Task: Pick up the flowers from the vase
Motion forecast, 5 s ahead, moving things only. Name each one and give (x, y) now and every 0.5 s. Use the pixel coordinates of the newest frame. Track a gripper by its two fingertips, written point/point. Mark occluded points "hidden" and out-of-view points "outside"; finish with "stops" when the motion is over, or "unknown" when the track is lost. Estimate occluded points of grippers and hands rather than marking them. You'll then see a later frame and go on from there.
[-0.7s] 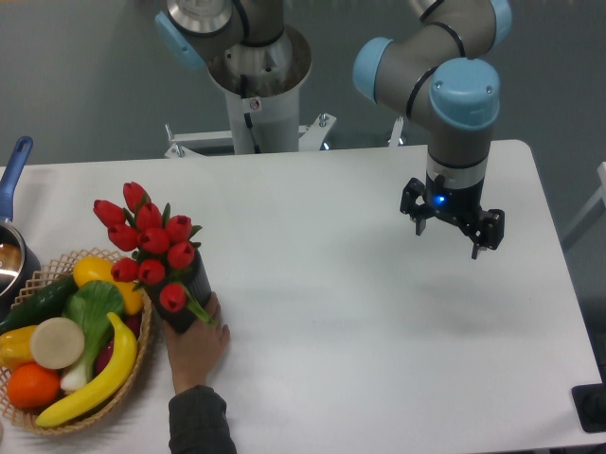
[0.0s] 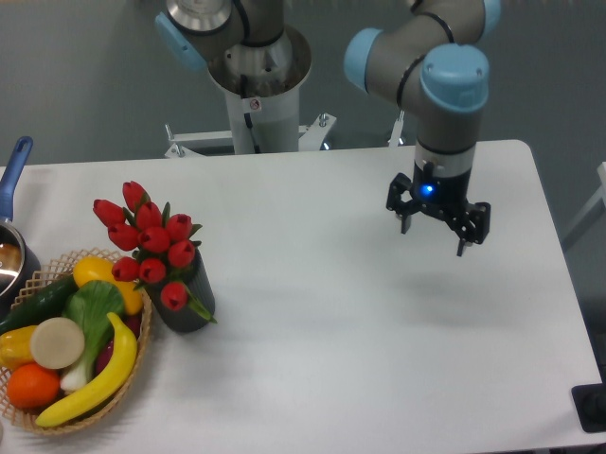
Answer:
red tulip bouquet: (154, 248) (154, 248) (154, 248) (154, 248) (154, 248) (154, 247) (153, 245) (151, 237) (161, 220) (191, 200) (296, 222)
gripper: (457, 250)/(406, 230) (385, 256)/(334, 233) (304, 259)/(259, 227) (240, 266)/(201, 226) (203, 275)/(170, 229) (179, 280)/(150, 232) (153, 265)/(151, 263) (151, 259)/(151, 259) (150, 246)/(150, 246) (169, 227)/(169, 227) (254, 244)/(254, 244)

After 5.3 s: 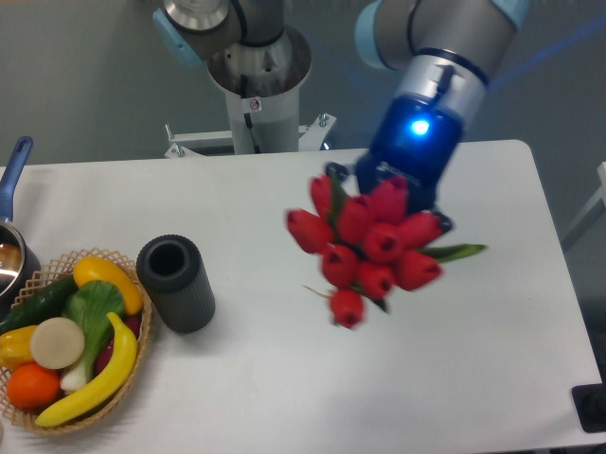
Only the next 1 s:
red tulip bouquet: (369, 248) (428, 291) (431, 309)
gripper: (347, 282)/(347, 282) (416, 300)/(415, 300) (428, 292)/(428, 292)

